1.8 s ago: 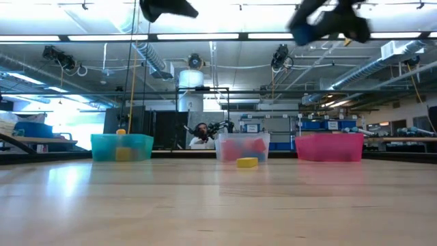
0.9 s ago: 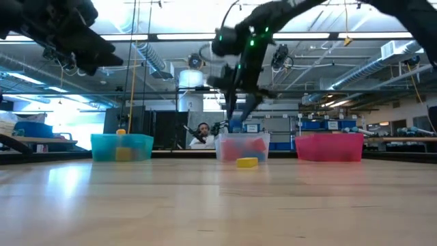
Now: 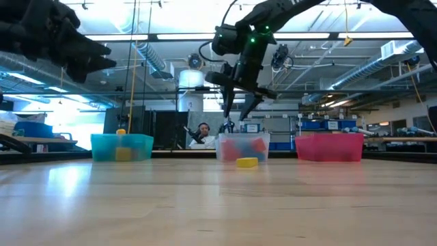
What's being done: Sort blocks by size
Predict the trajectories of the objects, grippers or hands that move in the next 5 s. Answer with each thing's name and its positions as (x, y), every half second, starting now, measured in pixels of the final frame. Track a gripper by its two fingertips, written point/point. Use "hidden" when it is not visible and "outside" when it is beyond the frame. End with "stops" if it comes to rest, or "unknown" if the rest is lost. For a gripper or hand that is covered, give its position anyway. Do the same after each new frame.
flat yellow block: (247, 163) (247, 163) (247, 163) (247, 163) (255, 163) (267, 125) (290, 91) (314, 87) (324, 125) hidden hidden
robot's left gripper: (115, 64)/(110, 52) (114, 80)/(104, 65) (118, 79)/(108, 70) stops
robot's right gripper: (227, 117)/(241, 120) (240, 105)/(254, 108) (248, 101)/(266, 103) (239, 144)/(264, 147) (250, 172)/(270, 172) (260, 141)/(271, 141) (291, 76)/(299, 77) (308, 88)/(314, 89) (319, 125)/(327, 125) (317, 129)/(332, 128) (321, 129)/(322, 129)

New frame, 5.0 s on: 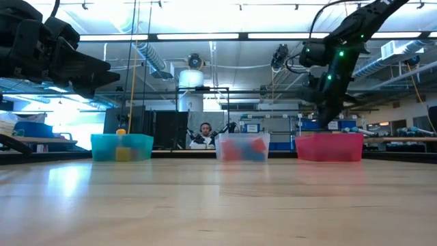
robot's right gripper: (321, 129)/(322, 129) (278, 72)/(278, 72) (309, 54)/(309, 54) (338, 50)/(338, 50) (351, 43)/(350, 43) (350, 65)/(348, 67) stops

